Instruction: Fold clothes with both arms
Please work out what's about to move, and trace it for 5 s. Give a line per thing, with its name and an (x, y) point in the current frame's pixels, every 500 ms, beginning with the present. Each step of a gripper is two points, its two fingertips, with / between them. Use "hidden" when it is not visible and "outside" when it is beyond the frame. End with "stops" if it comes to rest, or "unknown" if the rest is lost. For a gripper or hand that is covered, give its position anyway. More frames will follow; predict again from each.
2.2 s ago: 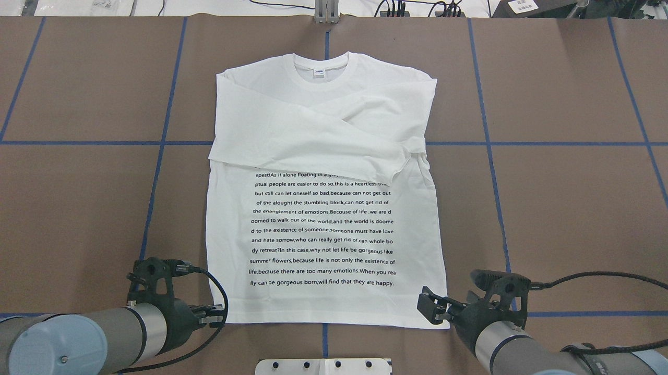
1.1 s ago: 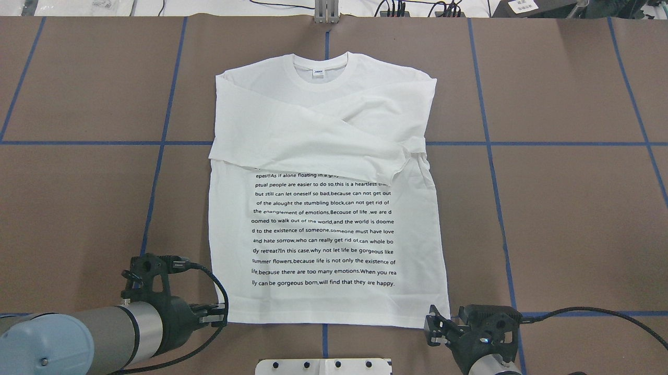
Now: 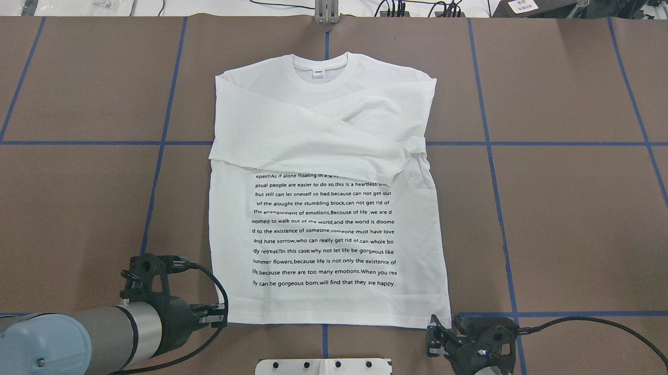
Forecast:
white printed T-shirt: (325, 193) (325, 193) (325, 194) (325, 209) (323, 207) (321, 183) (319, 158) (317, 145) stops
robot's left gripper: (226, 307)/(227, 307) (226, 307)/(227, 307) (225, 308)/(226, 308) (199, 320)/(200, 320) (191, 244)/(192, 244) (176, 127)/(177, 127) (196, 78)/(197, 78) (211, 85)/(212, 85) (218, 105)/(219, 105) (204, 110)/(220, 113) (187, 170)/(222, 177)
robot's right gripper: (432, 318)/(454, 318) (435, 318)/(449, 319) (443, 317)/(444, 317) (475, 308)/(477, 309) (484, 229)/(486, 229) (478, 127)/(480, 128) (442, 76)/(443, 76) (424, 80)/(426, 80) (417, 94)/(426, 95) (397, 91)/(430, 94) (395, 97)/(434, 101)

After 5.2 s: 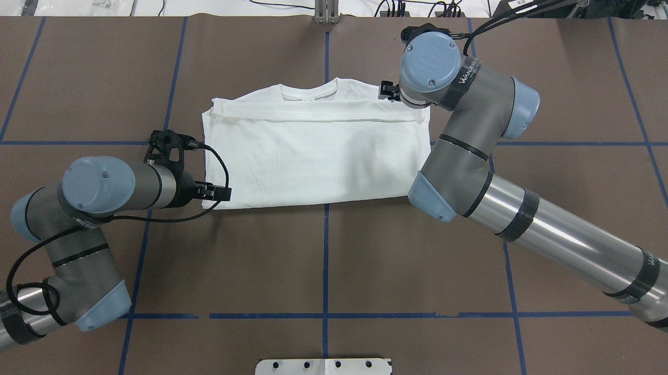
white printed T-shirt: (317, 147) (317, 147) (317, 147) (313, 147) (307, 146) (294, 141) (269, 128) (256, 118) stops
robot's left gripper: (193, 184)/(228, 191) (202, 195)/(231, 200) (203, 197)/(229, 202) (213, 199)/(222, 201) (211, 196)/(211, 197) (160, 140)/(160, 140) (154, 76)/(155, 77) (160, 46)/(162, 47) (148, 47)/(174, 57) (142, 47)/(177, 59) (144, 49)/(179, 60)
robot's right gripper: (394, 98)/(433, 101) (393, 99)/(432, 102) (392, 102)/(431, 105) (392, 104)/(431, 106) (391, 104)/(430, 107) (389, 104)/(428, 107) (381, 109)/(421, 112) (368, 118)/(407, 123) (335, 123)/(371, 136) (322, 138)/(350, 148) (329, 146)/(353, 154)

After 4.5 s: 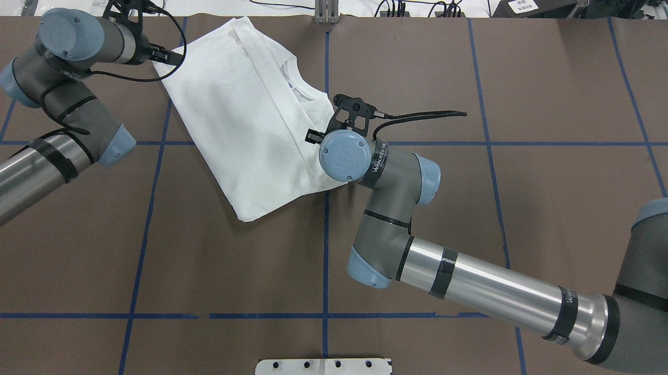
white printed T-shirt: (256, 118) (256, 118) (256, 118) (261, 120) (284, 135) (307, 158) (315, 176) (317, 181) stops
robot's left gripper: (142, 47)/(177, 59) (144, 49)/(179, 60) (145, 49)/(180, 61) (146, 49)/(180, 61) (146, 51)/(181, 62) (144, 53)/(179, 64) (145, 53)/(179, 64) (147, 52)/(181, 63) (148, 57)/(182, 68) stops
robot's right gripper: (322, 138)/(350, 148) (329, 146)/(353, 154) (339, 150)/(345, 152) (344, 151)/(346, 151) (386, 159)/(387, 160) (380, 213)/(382, 213) (371, 246)/(377, 248) (351, 209)/(385, 215) (323, 146)/(363, 153) (320, 108)/(355, 116) (331, 109)/(365, 116)

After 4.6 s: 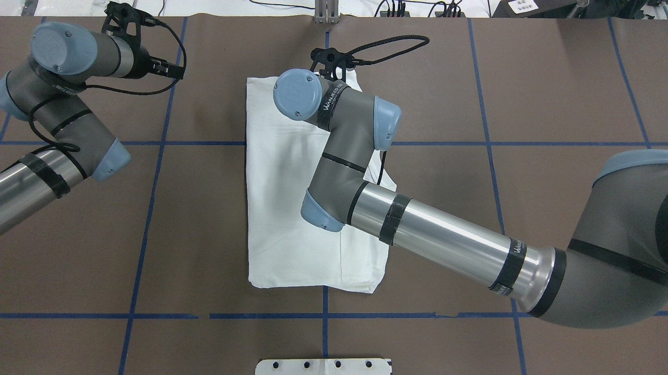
robot's right gripper: (323, 106)/(357, 113) (333, 110)/(366, 117) (336, 114)/(369, 120) (340, 117)/(373, 121) (350, 116)/(383, 114) (386, 123)/(420, 115) (385, 114)/(421, 107) (346, 126)/(382, 125) (336, 133)/(370, 133) (342, 140)/(376, 139) (351, 139)/(385, 136)

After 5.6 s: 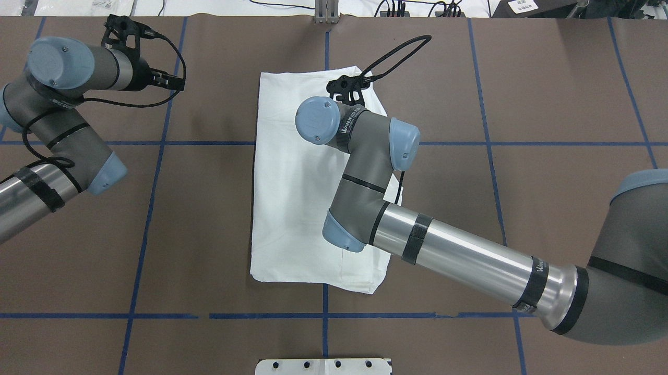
robot's left gripper: (148, 72)/(182, 83) (149, 73)/(183, 84) (149, 73)/(183, 84) (149, 73)/(183, 84) (150, 72)/(184, 83) (150, 72)/(184, 83) (150, 72)/(184, 83) (150, 72)/(184, 83) (151, 71)/(185, 82) (163, 82)/(197, 90) (188, 146)/(223, 150)
robot's right gripper: (355, 135)/(389, 131) (362, 137)/(396, 132) (408, 145)/(443, 136) (422, 145)/(458, 135) (370, 171)/(410, 170) (346, 218)/(385, 220) (354, 236)/(393, 238) (378, 243)/(417, 243) (419, 241)/(462, 237) (406, 231)/(452, 227) (416, 235)/(459, 235)

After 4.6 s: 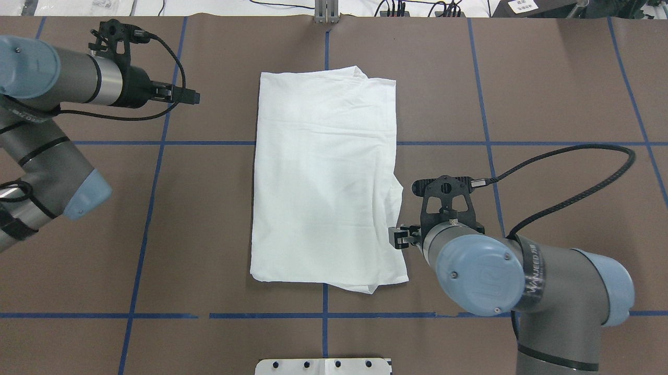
robot's left gripper: (166, 94)/(200, 100) (198, 169)/(234, 172) (234, 236)/(270, 231) (246, 265)/(277, 259) (250, 269)/(276, 264) (249, 270)/(275, 265) (252, 272)/(276, 267) (260, 271)/(274, 269) (268, 270)/(268, 270) stops
robot's right gripper: (405, 230)/(451, 227) (425, 240)/(466, 243) (432, 250)/(469, 261) (431, 251)/(467, 262) (430, 251)/(467, 262) (430, 252)/(467, 263) (430, 252)/(467, 263) (430, 253)/(466, 263) (401, 250)/(435, 265) (366, 252)/(396, 275) (362, 255)/(390, 278)

